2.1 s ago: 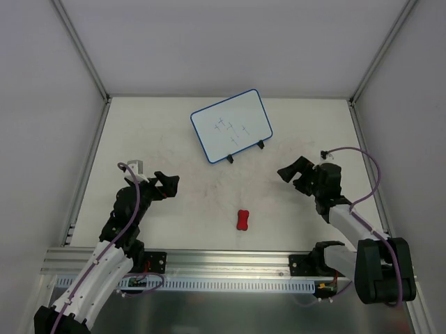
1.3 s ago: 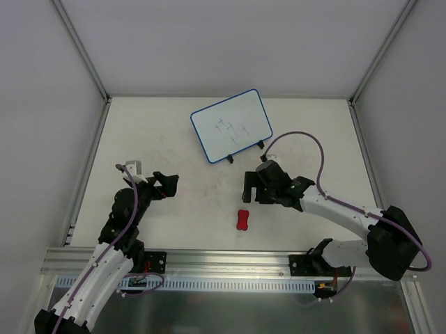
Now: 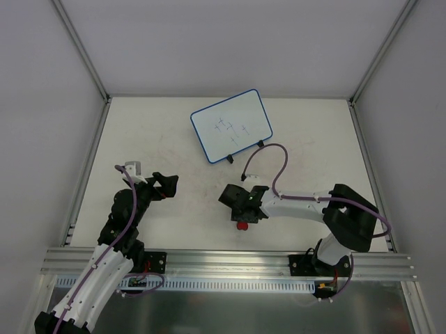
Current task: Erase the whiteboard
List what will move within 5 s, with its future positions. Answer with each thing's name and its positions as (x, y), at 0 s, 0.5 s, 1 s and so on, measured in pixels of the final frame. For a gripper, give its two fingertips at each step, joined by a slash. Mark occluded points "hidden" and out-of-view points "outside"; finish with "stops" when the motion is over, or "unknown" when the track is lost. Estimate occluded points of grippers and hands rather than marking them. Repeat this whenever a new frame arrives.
red bone-shaped eraser: (242, 220) (247, 216) (260, 189) (265, 171) (254, 157) (241, 147) (227, 137) (221, 129) (217, 127) (216, 126) (214, 127)
robot's left gripper: (157, 177)/(177, 175) (158, 177)/(178, 175) (170, 171)/(188, 169) (179, 148)/(191, 145) (190, 127)/(198, 127) (191, 127)/(199, 126) (196, 132)/(201, 129) (197, 124)/(202, 123) (202, 125)/(204, 124) stops
robot's right gripper: (237, 217)/(247, 219) (245, 213)/(251, 213) (258, 186)/(264, 185) (262, 168)/(268, 167) (252, 154)/(258, 152) (239, 146)/(245, 144) (225, 136)/(230, 134) (218, 128)/(223, 126) (215, 126)/(220, 124) (216, 124)/(220, 122) (211, 130)/(216, 127)

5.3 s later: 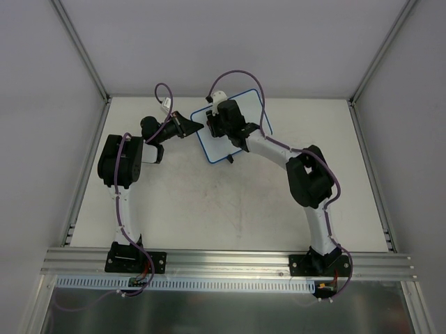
red bone-shaped eraser: (213, 127) (222, 119) (219, 123) (211, 129) (226, 126) (250, 126) (251, 129) (230, 133) (223, 135) (240, 143) (249, 149)
robot's right gripper: (211, 126)/(215, 124) (229, 111)/(233, 110) (225, 116)/(230, 115) (206, 131)/(211, 129) (220, 125)/(225, 124) (248, 123)/(253, 124) (253, 125)/(258, 127) (221, 132)/(226, 131) (217, 133)/(222, 133) (238, 139)/(242, 140) (250, 148)/(254, 150)

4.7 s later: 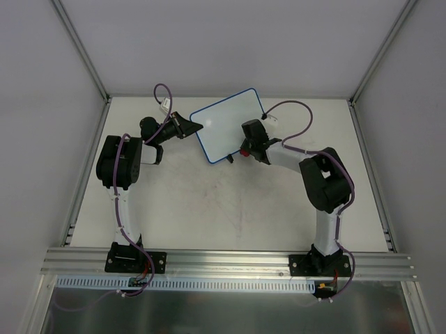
red bone-shaped eraser: (247, 148) (245, 146) (234, 139) (228, 137) (244, 146) (251, 154) (247, 180) (239, 199) stops
robot's left gripper: (203, 126)/(203, 126) (203, 126)/(203, 126) (203, 126)/(203, 126) (203, 126)/(203, 126) (203, 126)/(203, 126) (203, 126)/(203, 126) (203, 126)/(203, 126) (203, 126)/(203, 126) (201, 128)/(205, 127) (181, 138)/(188, 133) (157, 141)/(171, 136)
robot's right gripper: (246, 144)/(250, 146) (248, 149)/(253, 151) (233, 134)/(239, 135) (226, 134)/(231, 135) (244, 144)/(249, 147) (254, 152)/(258, 155) (245, 178)/(250, 178) (234, 198)/(247, 196) (230, 198)/(251, 194) (240, 190)/(263, 186) (264, 174)/(287, 171)

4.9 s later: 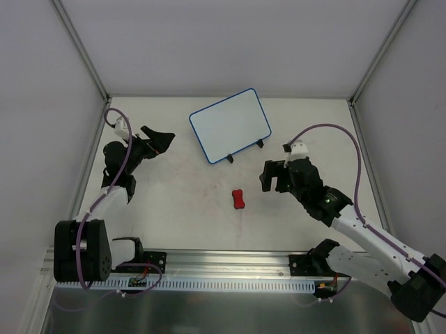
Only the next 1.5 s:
robot's left gripper: (160, 139)/(173, 134) (151, 169)/(167, 162) (148, 176)/(165, 169) (151, 178)/(168, 171)
robot's right gripper: (259, 177)/(283, 174) (275, 171)/(299, 169) (283, 182)/(306, 183) (284, 182)/(307, 184)

